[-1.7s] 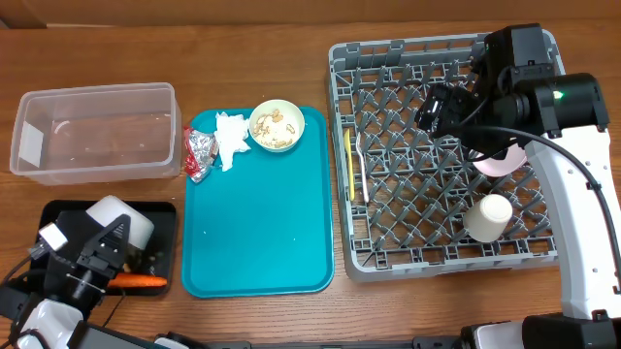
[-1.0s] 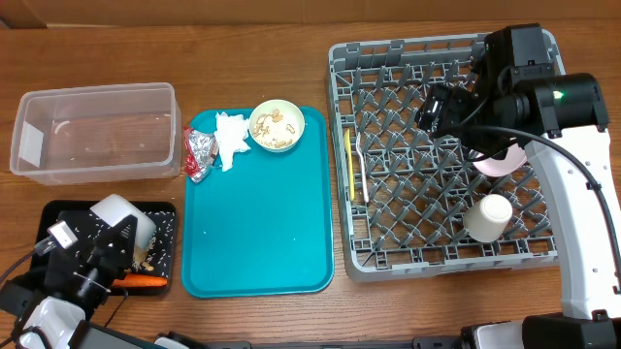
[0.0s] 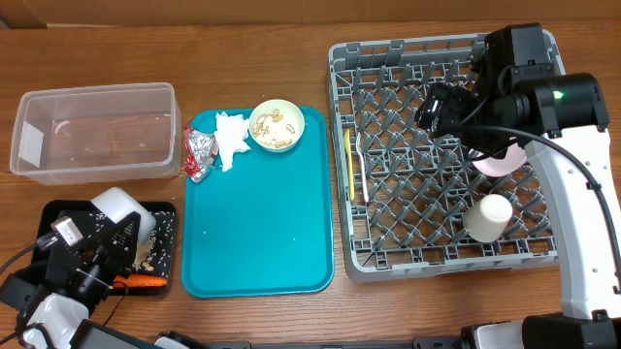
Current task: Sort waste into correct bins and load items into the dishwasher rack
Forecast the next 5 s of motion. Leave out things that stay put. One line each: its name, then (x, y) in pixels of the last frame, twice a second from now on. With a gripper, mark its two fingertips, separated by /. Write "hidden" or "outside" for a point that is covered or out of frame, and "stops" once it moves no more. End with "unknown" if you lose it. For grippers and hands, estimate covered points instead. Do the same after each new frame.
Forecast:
grey-white bowl: (123, 217) (126, 217) (129, 218) (131, 219) (146, 212) (171, 194) (220, 155) (289, 118) (330, 121) (371, 124) (375, 133)
robot's left gripper: (137, 214)/(137, 214) (139, 214)/(139, 214) (143, 215)/(143, 215) (146, 214)/(146, 214) (155, 214)/(155, 214) (184, 189)/(184, 189) (242, 191)/(243, 191) (338, 110)/(338, 110) (391, 116)/(391, 116) (394, 127)/(394, 127) (376, 124)/(391, 129)
robot's right gripper: (417, 117)/(466, 137) (417, 117)/(466, 137) (416, 117)/(465, 137) (416, 116)/(464, 135) (415, 116)/(463, 135) (415, 116)/(463, 135) (414, 112)/(463, 132) (482, 91)/(520, 128) (492, 92)/(530, 131) (492, 94)/(530, 132) (491, 97)/(529, 135)

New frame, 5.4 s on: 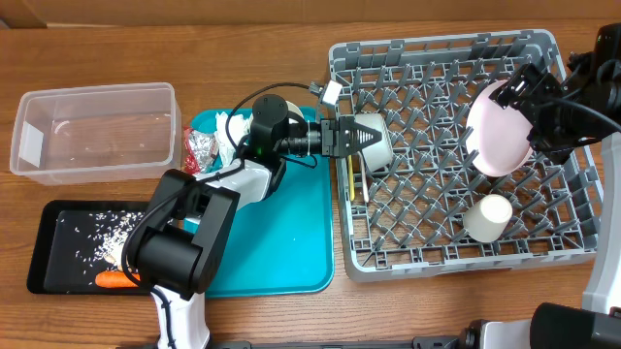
grey-white bowl: (372, 142) (367, 145) (363, 151) stops
cream-white bowl: (277, 125) (277, 125) (277, 125) (277, 125) (277, 125) (277, 125) (277, 125) (279, 130) (277, 150) (269, 169) (268, 170)
peanut food scraps: hidden hidden (275, 128) (275, 128) (275, 128) (275, 128) (275, 128) (278, 133) (277, 153) (269, 172) (268, 173)
robot's left gripper: (371, 135)/(380, 135) (342, 137)/(346, 128) (333, 147)/(339, 129) (271, 136)/(303, 120) (244, 139)/(273, 132) (254, 145)/(278, 137) (252, 145)/(269, 138) (252, 145)/(262, 140) (253, 156)/(253, 156) (221, 190)/(250, 185) (276, 156)/(301, 160)

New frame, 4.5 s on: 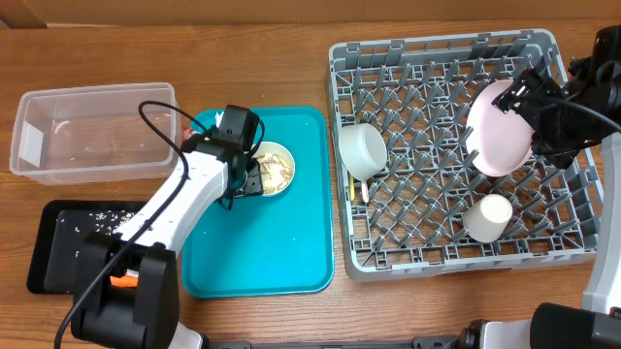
cream-white bowl: (269, 169) (268, 170) (266, 171) (265, 174) (223, 182) (167, 198) (118, 214) (116, 213) (118, 211) (133, 207) (148, 202)
peanut food scraps: (269, 172) (268, 173) (266, 174) (265, 176) hidden hidden (131, 248) (130, 249) (130, 250) stops
robot's left gripper: (222, 188)/(251, 184) (280, 157)/(304, 163) (290, 178)/(298, 180) (289, 179)/(289, 179) (260, 169)/(260, 169) (155, 174)/(155, 174) (119, 203)/(119, 202) (115, 212)/(115, 212) (120, 215)/(120, 215) (128, 219)/(128, 219) (142, 214)/(142, 214)

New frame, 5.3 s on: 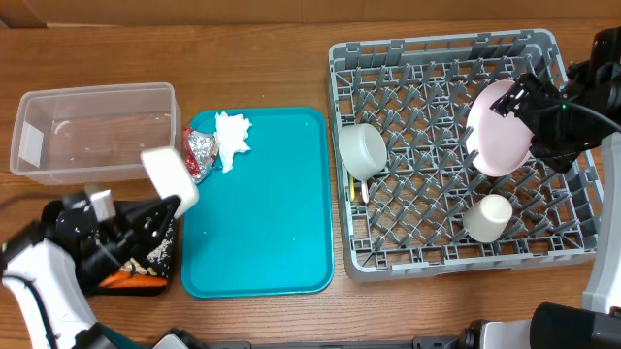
cream-white bowl: (170, 181) (221, 87) (353, 138) (394, 177) (395, 198) (400, 197) (406, 197) (407, 202) (384, 209) (381, 216) (376, 218)
robot's left gripper: (177, 195)/(177, 195) (222, 110)/(222, 110) (356, 146)/(356, 146) (394, 188)/(394, 188) (397, 209)/(397, 209) (399, 192)/(399, 192) (408, 205)/(408, 205) (407, 209)/(407, 209) (387, 214)/(389, 215) (372, 218)/(388, 214) (304, 235)/(333, 223)
robot's right gripper: (492, 108)/(532, 146) (491, 105)/(531, 144) (492, 101)/(531, 139) (511, 101)/(548, 143) (510, 102)/(548, 143) (510, 105)/(547, 147) stops

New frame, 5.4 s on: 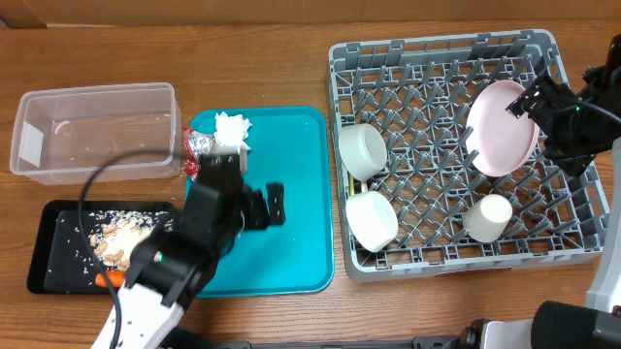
crumpled white napkin: (232, 139) (232, 139) (235, 140) (237, 142) (240, 144) (222, 108) (165, 126) (129, 152) (123, 155) stops
red and silver foil wrapper: (200, 154) (200, 154) (200, 154) (200, 154) (200, 154) (203, 154) (205, 154) (205, 154) hidden hidden (213, 160)
robot's left gripper: (230, 191)/(279, 187) (205, 155)/(251, 149) (227, 143)/(258, 141) (240, 149)/(249, 149) (235, 138)/(252, 138) (240, 119)/(240, 119) (145, 111)/(156, 108) (199, 123)/(226, 123) (203, 156)/(227, 157) (209, 161)/(227, 161) (223, 171)/(223, 171)

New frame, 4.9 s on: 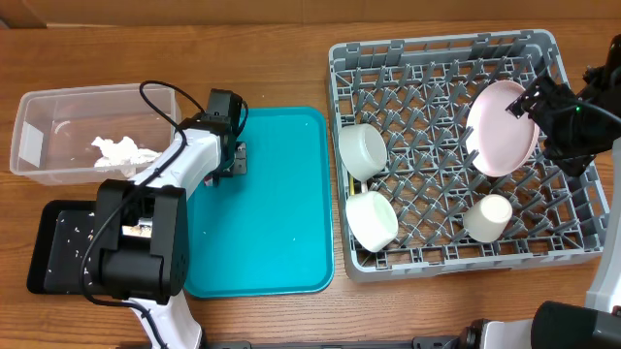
red and silver foil wrapper: (213, 160) hidden hidden (120, 137) stops
robot's left gripper: (223, 168)/(223, 168) (178, 105)/(178, 105) (114, 135)/(161, 126) (90, 148)/(163, 140) (82, 173)/(159, 165) (83, 173)/(159, 165) (83, 173)/(159, 165) (83, 173)/(159, 165) (83, 173)/(159, 165) (83, 173)/(159, 165) (81, 142)/(161, 140)
robot's right gripper: (508, 110)/(547, 150) (508, 110)/(547, 150) (508, 110)/(547, 150) (508, 110)/(547, 150) (495, 109)/(537, 148) (460, 74)/(525, 74) (434, 174)/(491, 156) (438, 207)/(489, 201) (439, 199)/(491, 193) stops

